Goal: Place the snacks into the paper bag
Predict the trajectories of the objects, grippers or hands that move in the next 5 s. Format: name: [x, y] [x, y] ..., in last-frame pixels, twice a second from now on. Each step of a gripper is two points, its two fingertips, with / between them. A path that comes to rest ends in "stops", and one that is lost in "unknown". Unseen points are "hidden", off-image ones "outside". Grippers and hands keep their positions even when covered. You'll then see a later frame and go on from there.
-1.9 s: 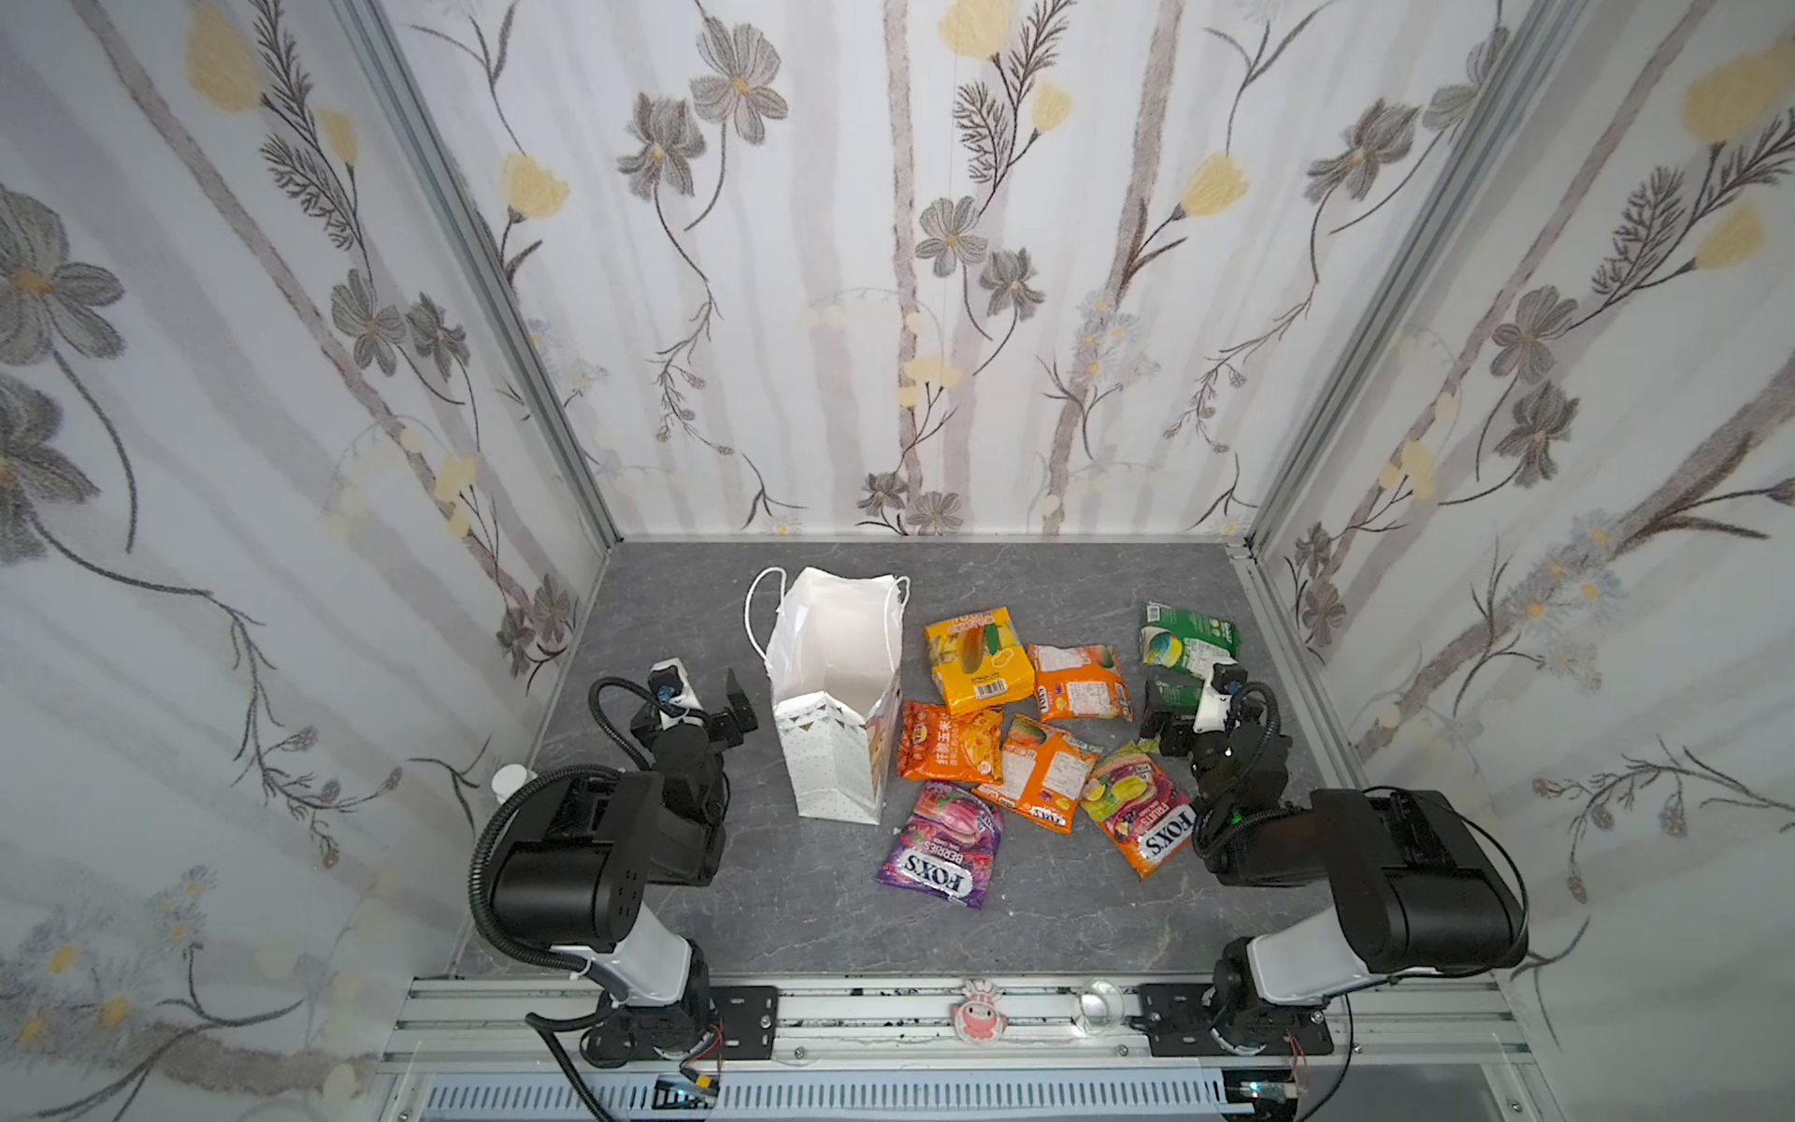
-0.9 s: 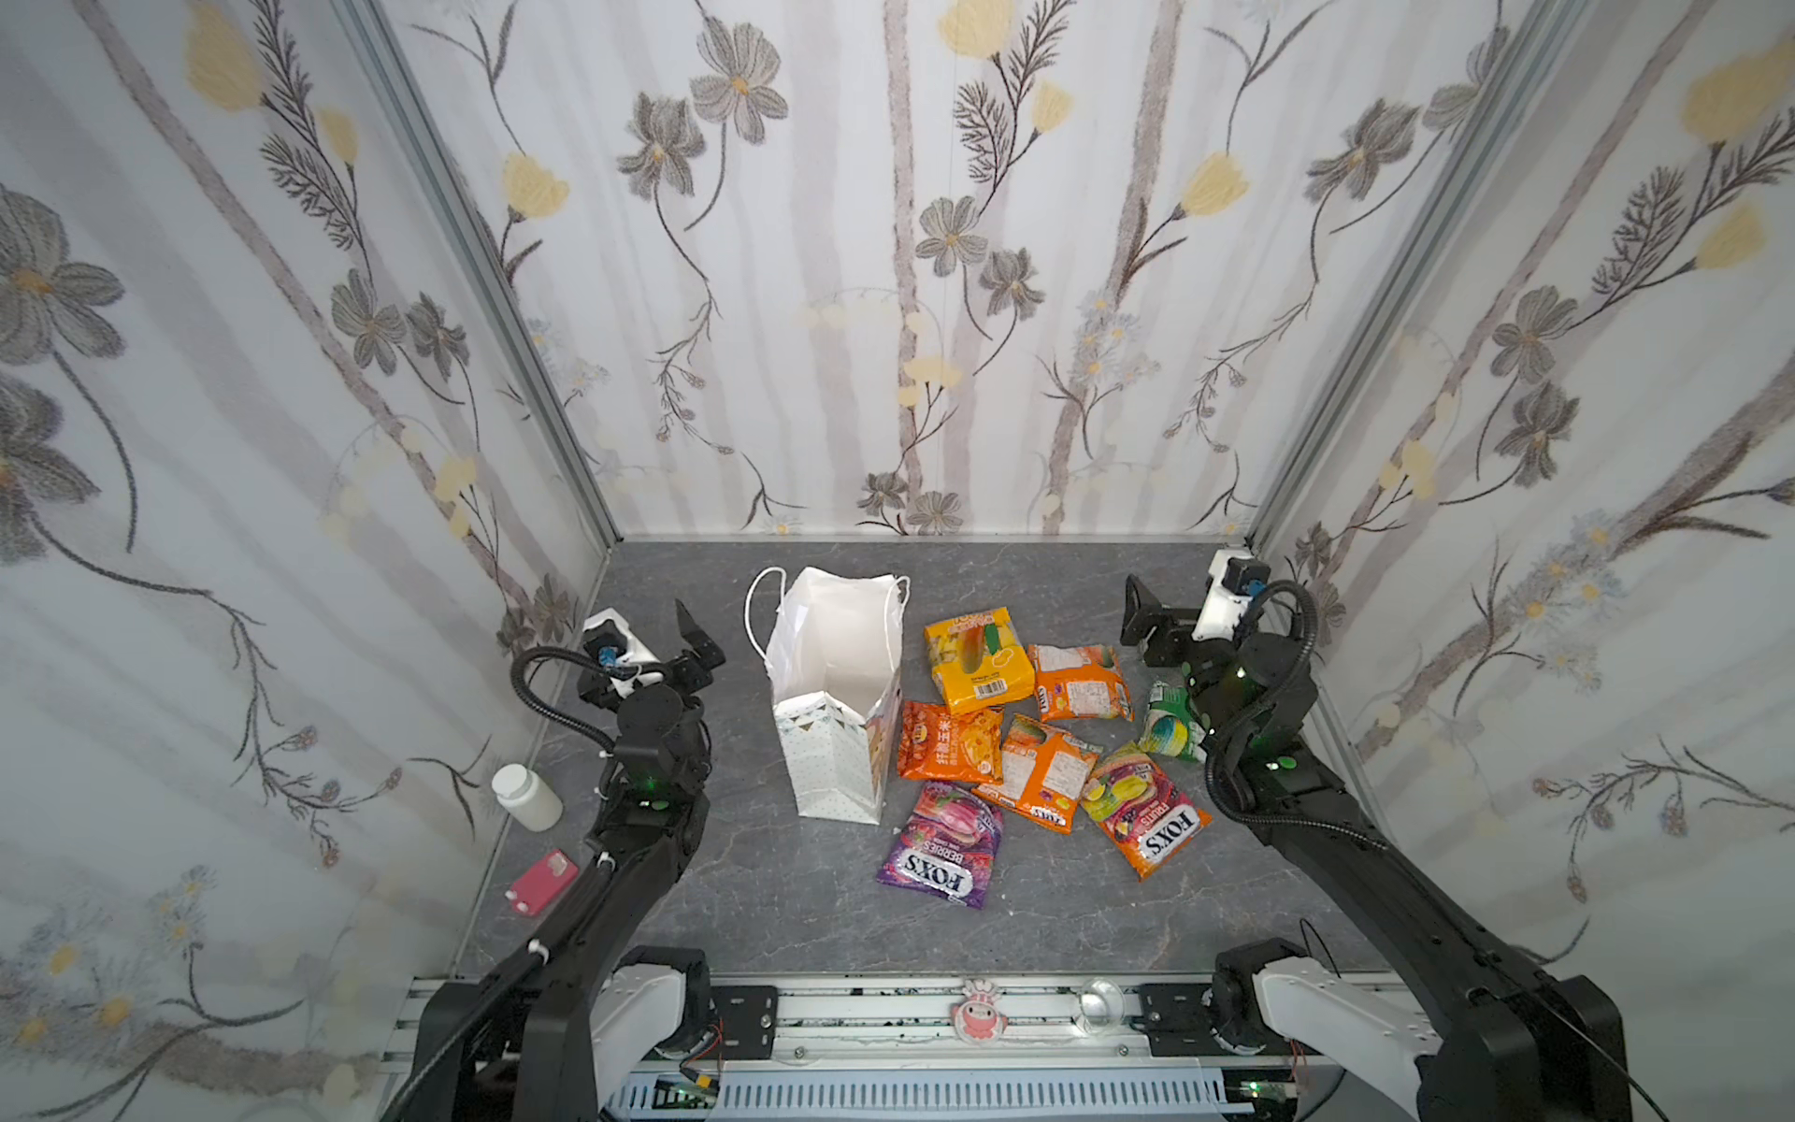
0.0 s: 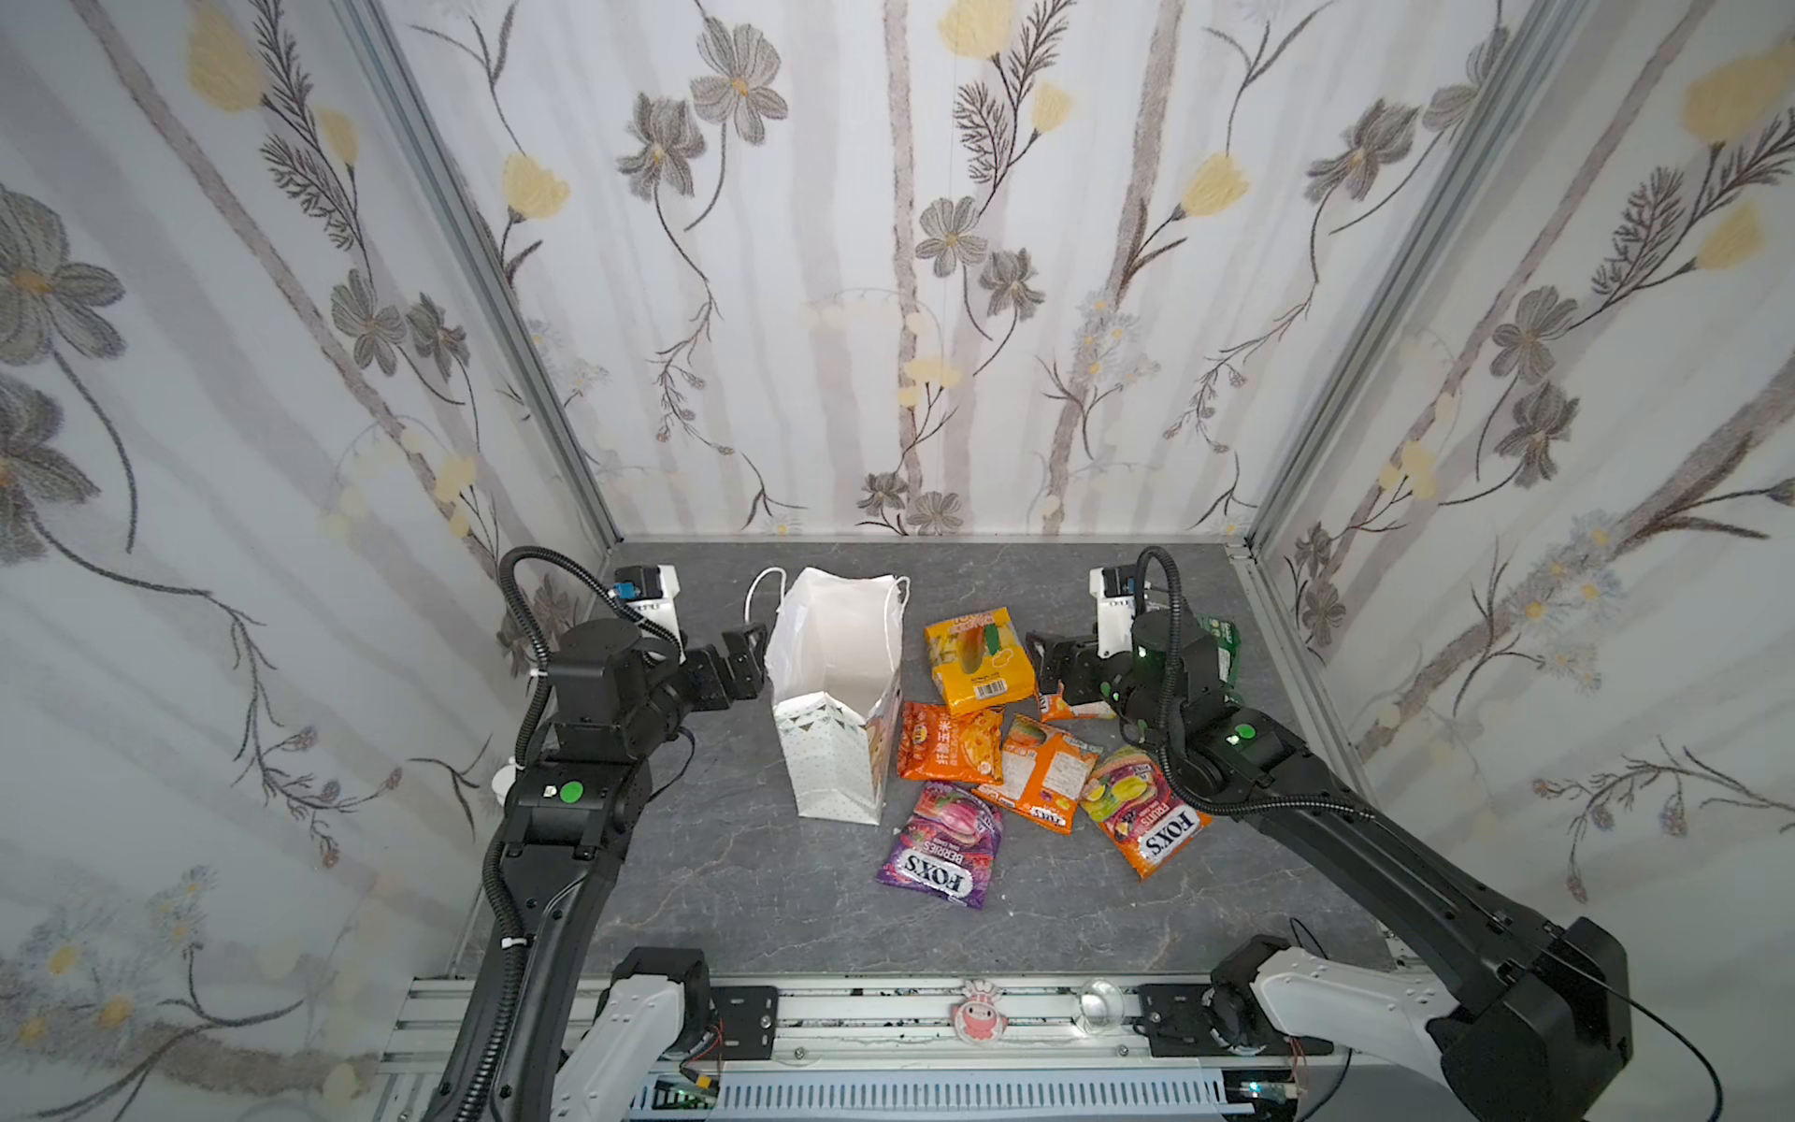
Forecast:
robot's left gripper: [685, 635]/[760, 627] [717, 626]/[778, 626] [725, 616]/[776, 616] stops
robot's right gripper: [1028, 638]/[1089, 629] [1011, 645]/[1066, 637] [1033, 657]/[1087, 655] [1016, 671]/[1062, 671] [1017, 667]/[1060, 669] [1006, 674]/[1046, 678] [1002, 658]/[1041, 662] [997, 660]/[1026, 662] [1007, 660]/[1017, 661] stops

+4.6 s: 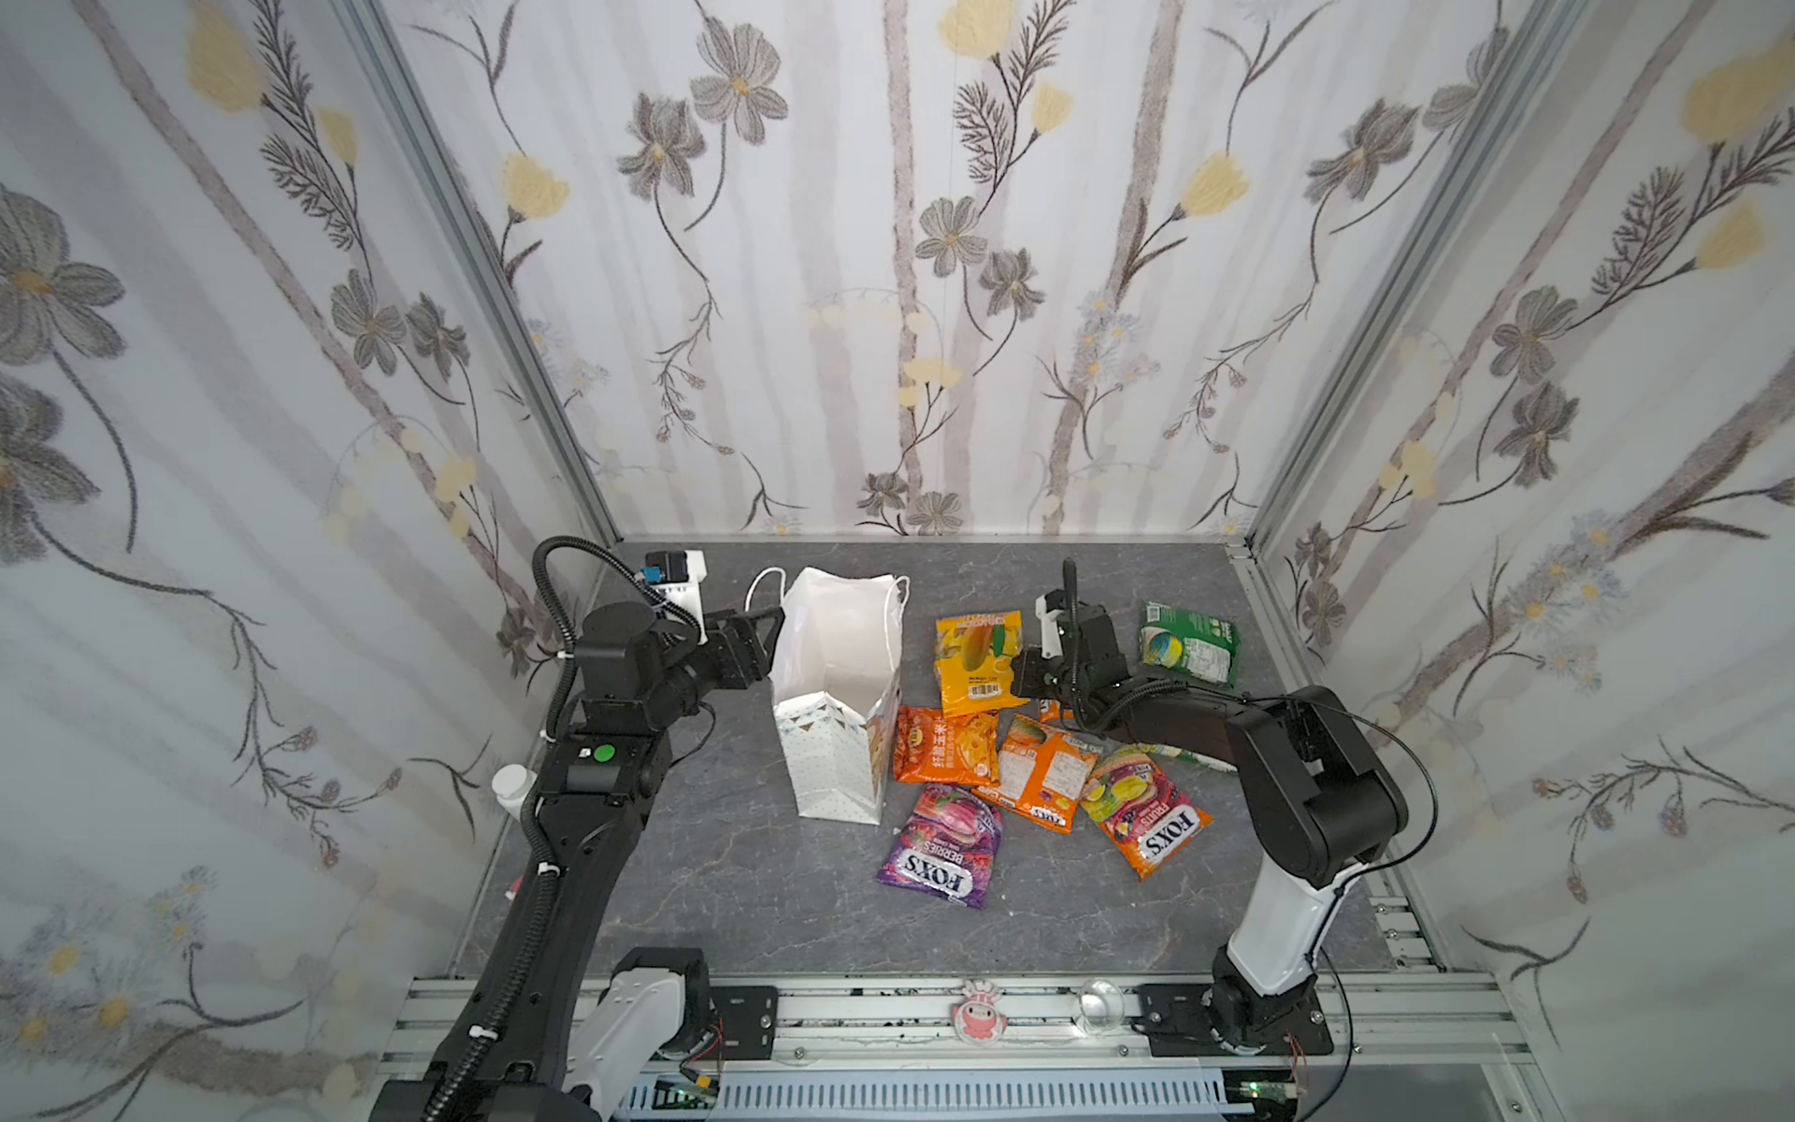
yellow snack pouch: [979, 662] [985, 665] [991, 668] [994, 672] [987, 676] [987, 676] [983, 678] [983, 678] [988, 671] [993, 652] [993, 604]
robot's right gripper: [1013, 663]/[1014, 663] [1016, 665]/[1017, 665] [1019, 661]/[1019, 661] [1022, 665]/[1026, 665] [1023, 698]/[1052, 694] [1005, 710]/[1033, 704] [997, 710]/[1016, 705] [1006, 705]/[1007, 705] [1010, 686]/[1010, 686] [1008, 654]/[1009, 654] [1011, 603]/[1012, 602]

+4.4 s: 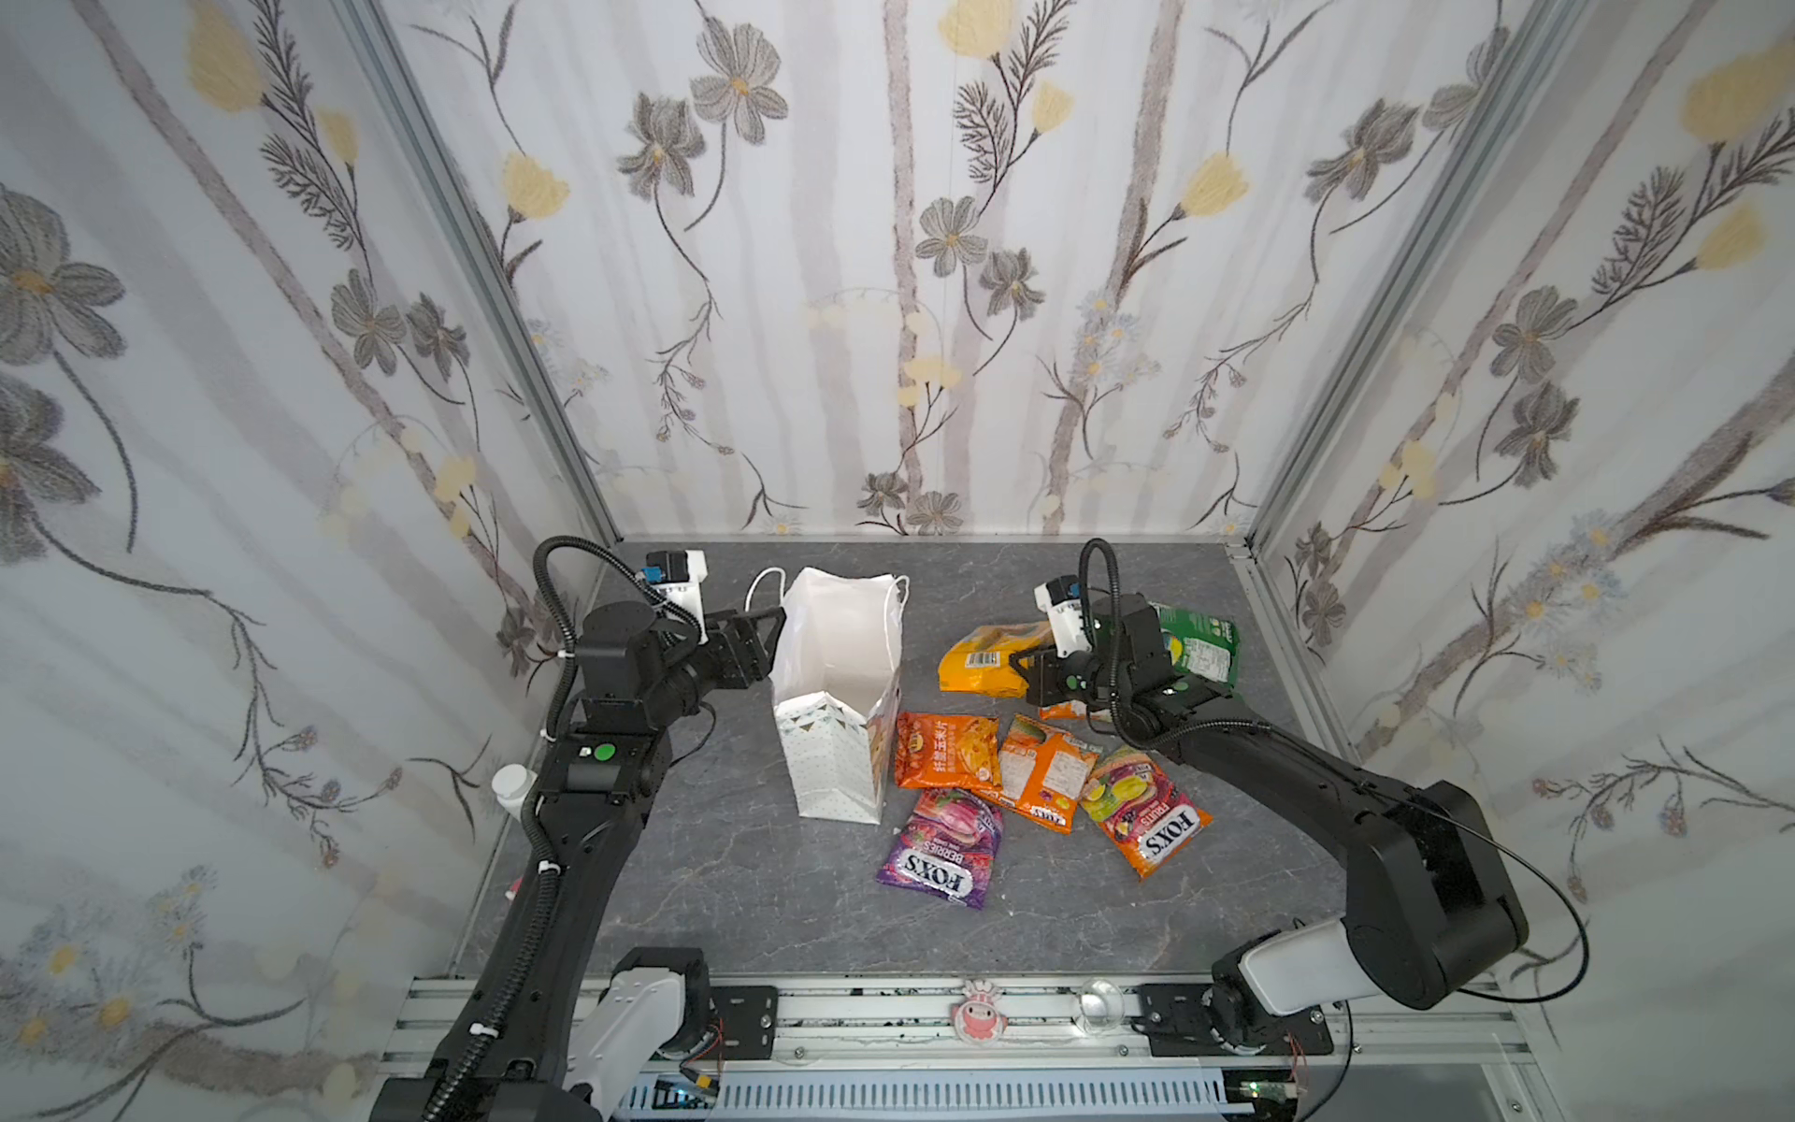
yellow snack pouch: [993, 662] [993, 614] [993, 566] [960, 544] [906, 538] [852, 532] [833, 550] [839, 583] [847, 607] [836, 647] [828, 649]
robot's right gripper: [1010, 660]/[1010, 660] [1009, 613]/[1010, 613] [1022, 539]/[1023, 539] [1017, 470]/[1018, 470] [932, 450]/[932, 450] [855, 456]/[855, 456] [836, 515]/[836, 515] [848, 549]/[849, 548] [852, 586]/[852, 585] [833, 628]/[833, 627] [844, 615]/[844, 614]

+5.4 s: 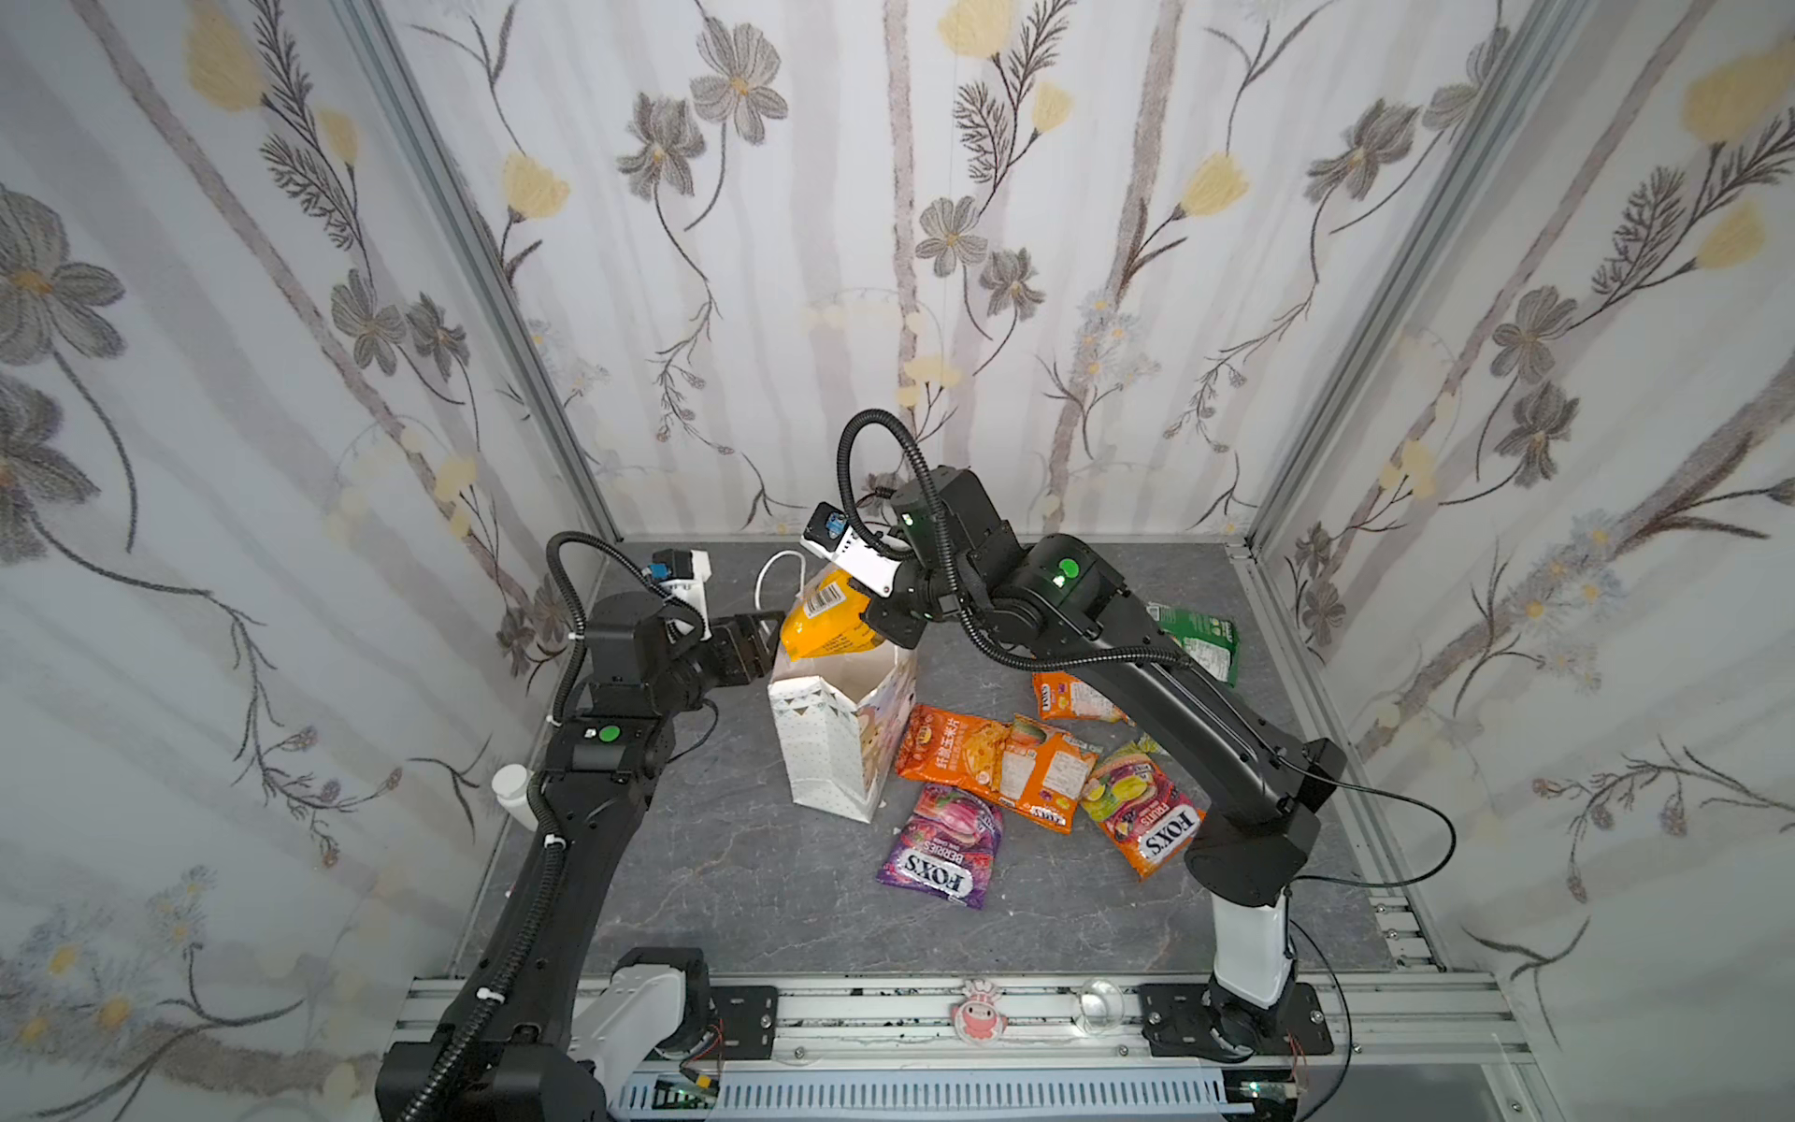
yellow snack pouch: [830, 617] [835, 639] [831, 672] [827, 699] [835, 711] [846, 718] stops
robot's right gripper: [855, 581]/[855, 581] [852, 590]/[853, 589] [838, 627]/[838, 626] [834, 651]/[834, 651] [829, 660]/[830, 655] [820, 663]/[826, 644] [804, 644]/[814, 621] [804, 622]/[822, 599] [988, 696]/[1022, 679] [956, 708]/[981, 704] [905, 686]/[924, 683]

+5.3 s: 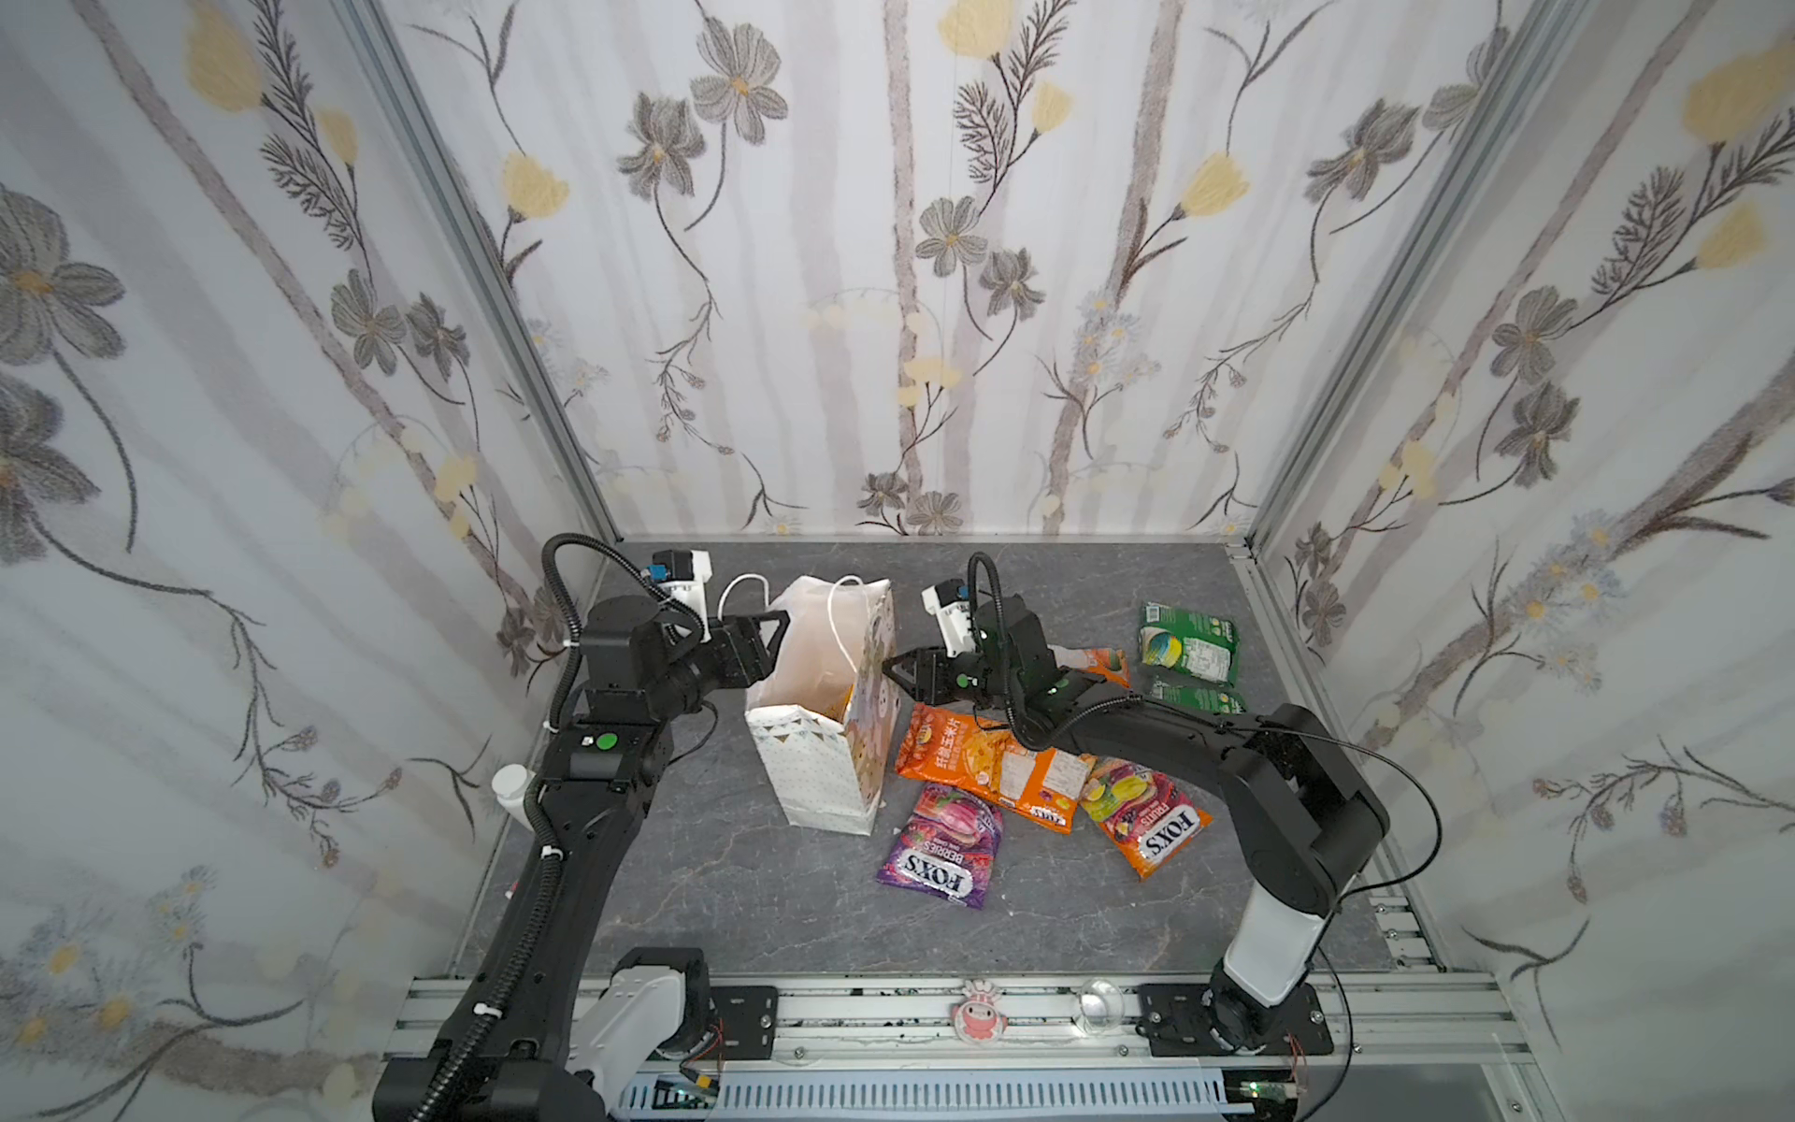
robot's left gripper: [743, 619]/[784, 615] [741, 617]/[783, 614] [739, 617]/[781, 614] [715, 629]/[762, 623] [708, 635]/[757, 628] [711, 649]/[759, 641] stops
robot's right gripper: [883, 669]/[900, 667] [857, 645]/[873, 642] [906, 646]/[929, 640] [968, 714]/[997, 706] [988, 855]/[1018, 847] [1004, 892]/[1034, 891] [984, 902]/[1015, 901] [976, 903]/[1008, 903] [962, 901]/[996, 902] stops

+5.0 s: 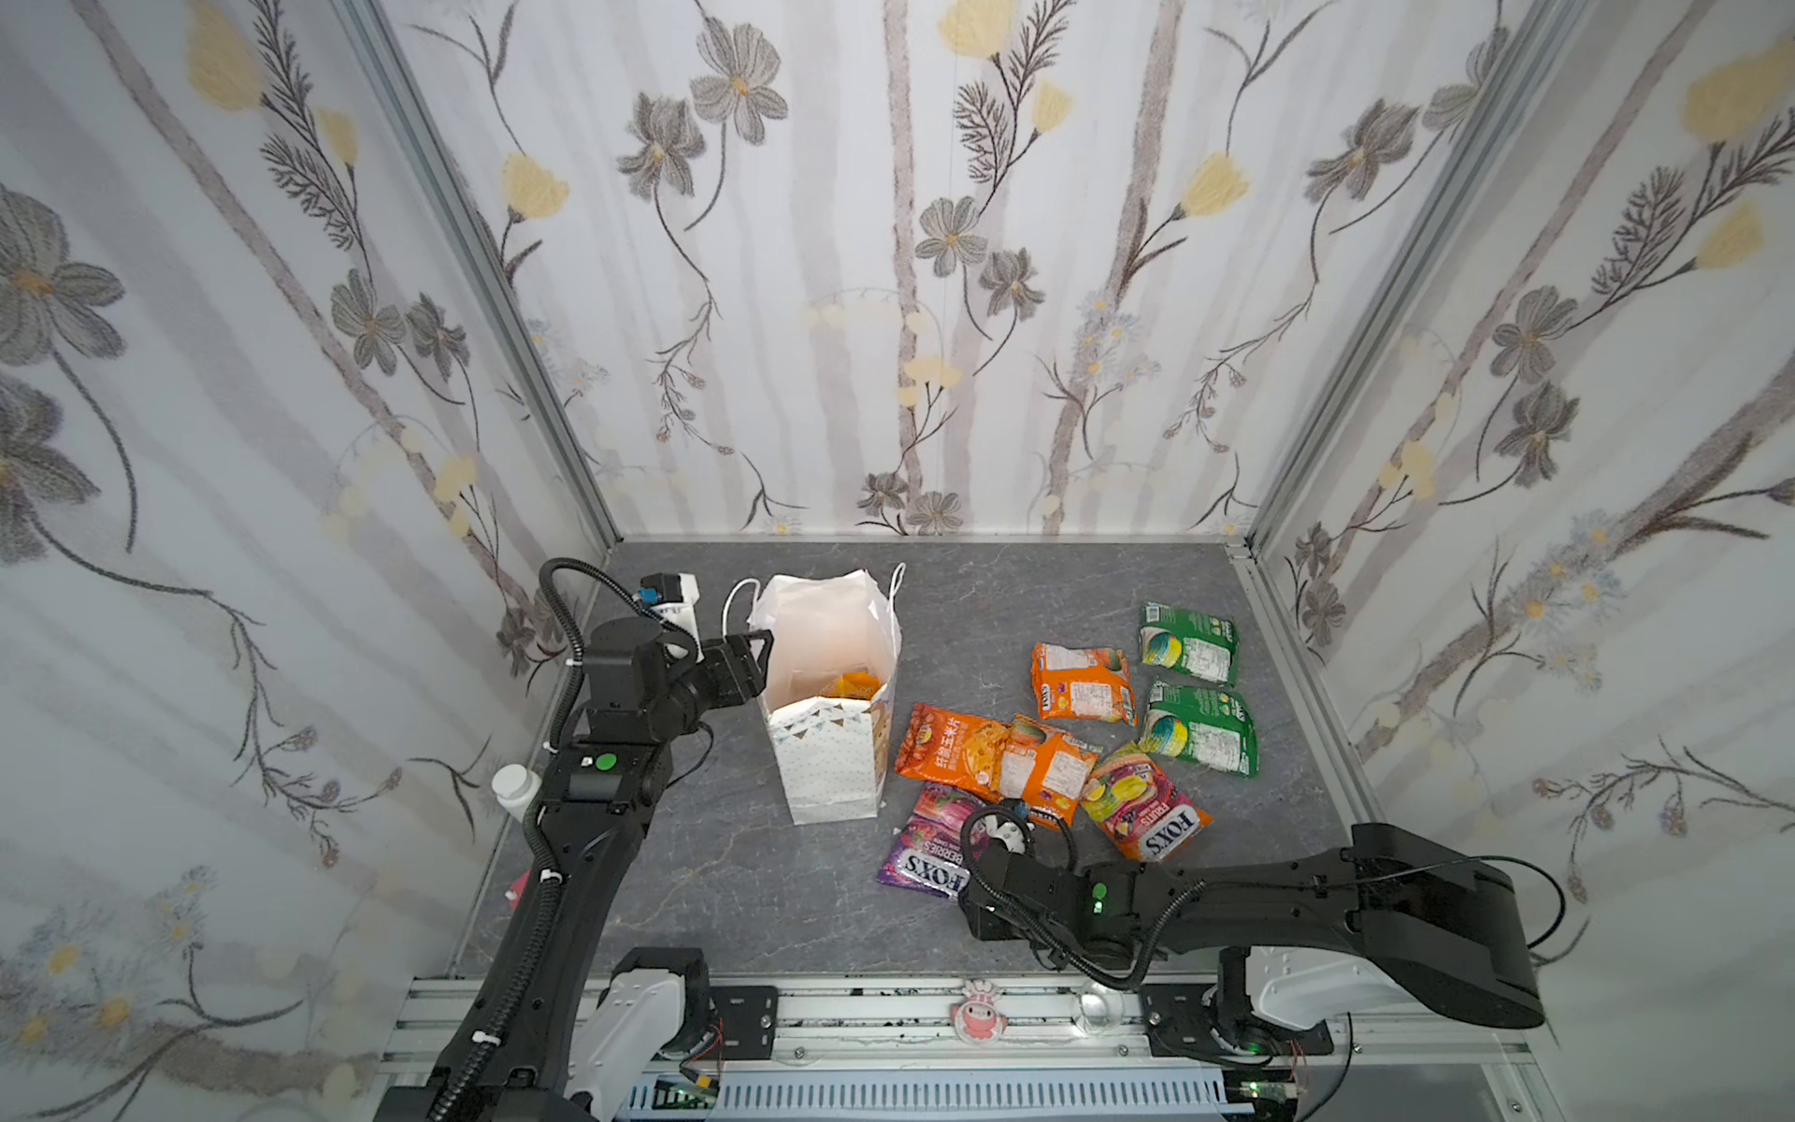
purple Fox's candy bag: [942, 844] [942, 847] [949, 845] [940, 827] [976, 797] [954, 755] [933, 712] [908, 667] [842, 643] [797, 617] [802, 597]
robot's right gripper: [961, 900]/[988, 900] [976, 896]/[978, 896] [980, 894]/[981, 894] [953, 843]/[954, 842] [983, 792]/[983, 792] [981, 746]/[981, 746] [959, 705]/[960, 705] [930, 658]/[931, 657] [865, 629]/[865, 629] [799, 600]/[800, 599] [808, 585]/[809, 584]

